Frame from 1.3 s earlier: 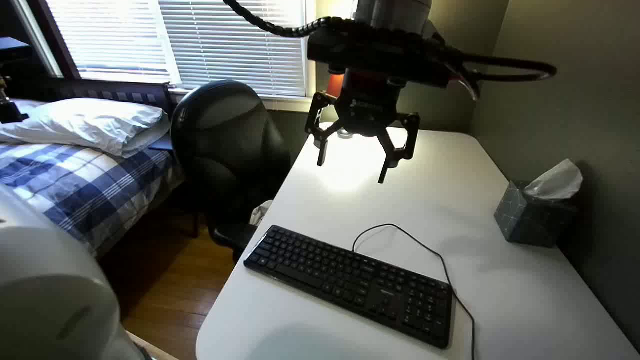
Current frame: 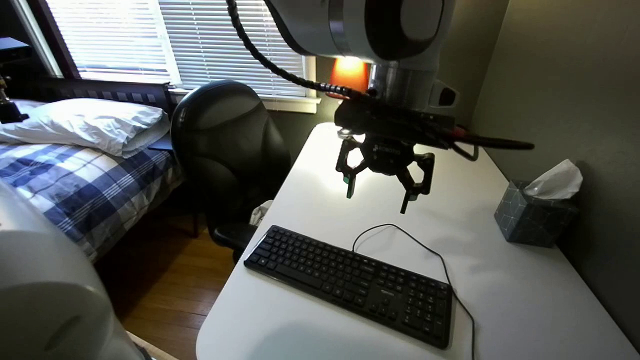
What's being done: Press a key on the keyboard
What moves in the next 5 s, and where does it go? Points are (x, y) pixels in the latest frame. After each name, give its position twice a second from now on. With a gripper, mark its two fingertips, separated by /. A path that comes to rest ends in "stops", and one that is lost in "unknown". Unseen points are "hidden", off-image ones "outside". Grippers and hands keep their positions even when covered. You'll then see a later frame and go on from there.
gripper: (402, 211)/(353, 198) (406, 246)/(362, 236) (398, 281)/(379, 275) (386, 292)/(386, 292) (388, 297)/(387, 297) stops

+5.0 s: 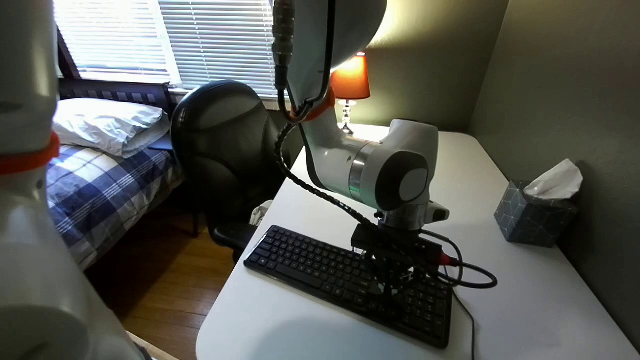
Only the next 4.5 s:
gripper: (388, 300)/(387, 300) (392, 298)/(392, 298) (402, 300)/(385, 294) (417, 298)/(376, 283) (425, 294)/(379, 276) (429, 286)/(380, 268) (425, 277)/(376, 260) (427, 258)/(375, 241) (430, 237)/(375, 219) (427, 230)/(371, 212)

